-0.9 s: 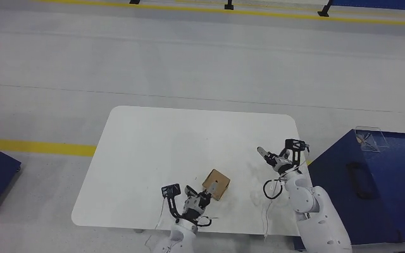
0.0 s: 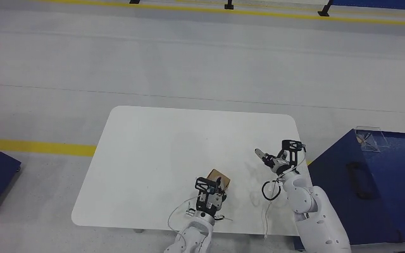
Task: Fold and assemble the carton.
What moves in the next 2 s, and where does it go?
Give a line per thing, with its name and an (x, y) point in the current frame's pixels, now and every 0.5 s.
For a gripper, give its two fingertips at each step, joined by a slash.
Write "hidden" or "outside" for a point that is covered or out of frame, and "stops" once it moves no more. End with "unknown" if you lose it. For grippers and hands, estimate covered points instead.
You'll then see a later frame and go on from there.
robot's left gripper: (221, 178)/(222, 178) (221, 174)/(221, 174) (219, 176)/(219, 176) (216, 170)/(218, 170) (201, 170)/(234, 178)

